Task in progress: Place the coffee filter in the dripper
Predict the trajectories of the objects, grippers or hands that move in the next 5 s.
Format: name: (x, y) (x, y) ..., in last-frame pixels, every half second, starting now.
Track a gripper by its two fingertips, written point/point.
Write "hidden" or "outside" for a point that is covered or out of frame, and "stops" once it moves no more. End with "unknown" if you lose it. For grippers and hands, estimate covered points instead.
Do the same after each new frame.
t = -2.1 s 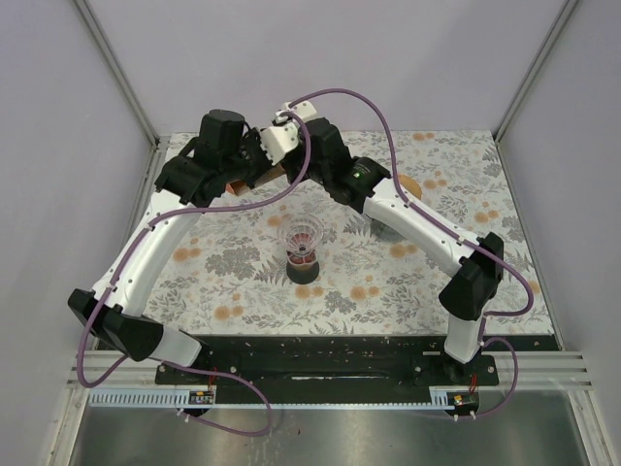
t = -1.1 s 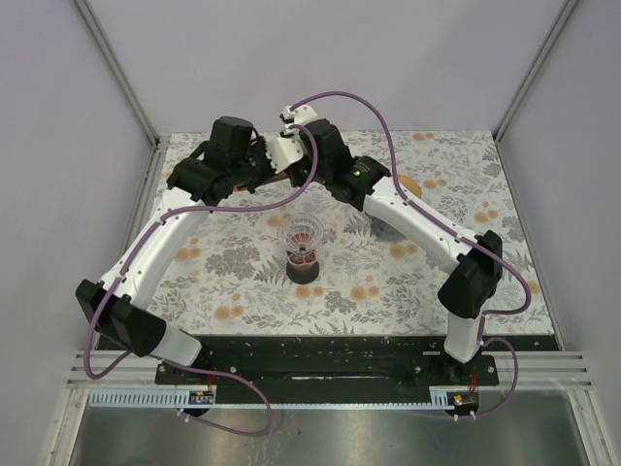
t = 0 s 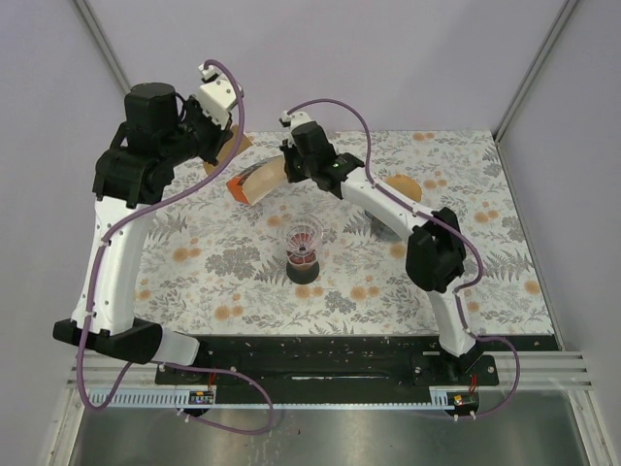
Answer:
brown paper coffee filter: (228, 150) (228, 154) (227, 157) (227, 160) (246, 177) (263, 194) (275, 206) (276, 210) (277, 209) (267, 190) (250, 164)
orange and black coffee filter box: (258, 181) (257, 190) (257, 200) (256, 209) stops
robot's left gripper: (231, 132)/(231, 132) (220, 135)/(220, 135) (221, 136)/(221, 136) (230, 142)/(230, 142) (256, 165)/(256, 165) (253, 167)/(265, 185) (238, 178)/(249, 203) (248, 185)/(255, 208) (260, 193)/(266, 215) (267, 200)/(267, 200) (240, 163)/(240, 163)
robot's right gripper: (286, 170)/(286, 170) (270, 179)/(270, 179) (268, 198)/(280, 191) (276, 171)/(296, 151) (275, 194)/(282, 167) (276, 199)/(276, 199) (290, 209)/(290, 209) (292, 212)/(292, 212) (292, 213)/(292, 213) (291, 209)/(297, 183) (268, 175)/(289, 160)

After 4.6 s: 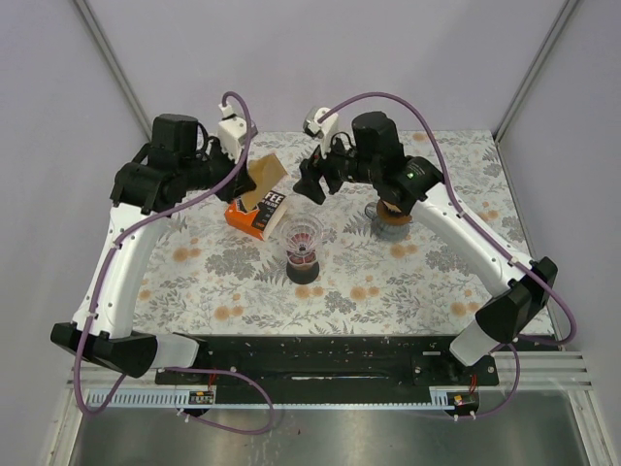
brown paper coffee filter: (262, 181) (246, 158) (250, 160) (266, 173) (283, 185) (288, 205) (296, 221) (298, 224) (298, 226) stops
robot's left gripper: (256, 185)/(256, 185) (240, 165)/(240, 165) (244, 165)/(244, 165) (248, 166)/(248, 166) (257, 166)/(272, 173) (275, 191)/(277, 192) (280, 206)/(280, 206) (283, 213)/(283, 213) (284, 217)/(284, 217) (284, 216)/(287, 217) (267, 202)/(286, 212)
robot's right gripper: (294, 188)/(308, 165) (254, 173)/(276, 159) (255, 158)/(266, 154) (282, 145)/(282, 145) (292, 173)/(292, 173) (302, 205)/(302, 205) (309, 223)/(309, 223) (310, 222)/(315, 220) (309, 203)/(321, 197) (295, 222)/(295, 222) (300, 232)/(300, 232)

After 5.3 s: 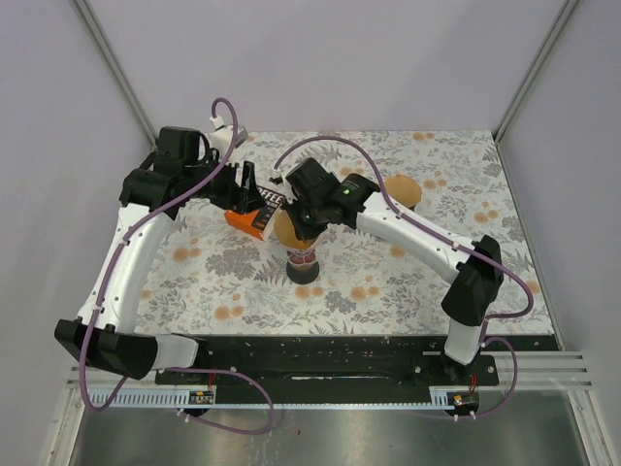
robot's left gripper: (246, 195)/(266, 204) (260, 217)/(275, 219) (265, 223)/(277, 223) (258, 216)/(268, 216) (264, 227)/(277, 226) (274, 229)/(277, 228) (274, 227)/(276, 227) (274, 227)/(275, 227) (272, 227)/(277, 227) (268, 225)/(278, 225) (259, 212)/(277, 215)
robot's right gripper: (298, 236)/(298, 236) (299, 246)/(299, 246) (300, 248)/(300, 248) (301, 248)/(301, 248) (299, 247)/(299, 247) (298, 245)/(298, 245) (297, 238)/(297, 238) (292, 227)/(292, 227) (304, 213)/(304, 213) (328, 198)/(328, 198) (374, 175)/(377, 175)

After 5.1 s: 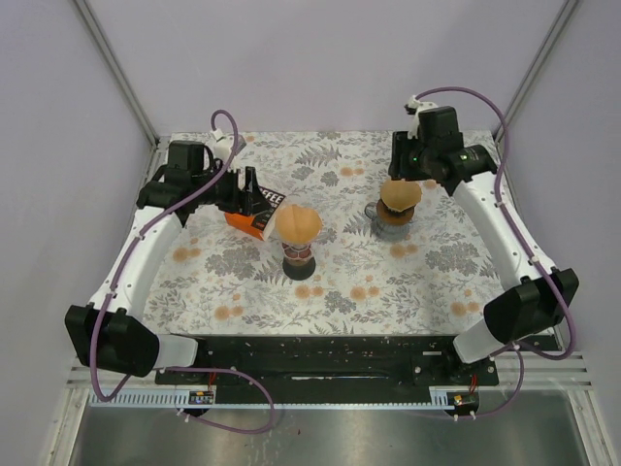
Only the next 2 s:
robot's left gripper: (250, 201)/(271, 206) (214, 180)/(245, 185) (203, 197)/(234, 199) (201, 197)/(232, 198) (202, 204)/(233, 205)
robot's right gripper: (390, 171)/(406, 170) (451, 161)/(482, 173) (458, 180)/(489, 191) (454, 188)/(484, 197) (450, 196)/(479, 206)

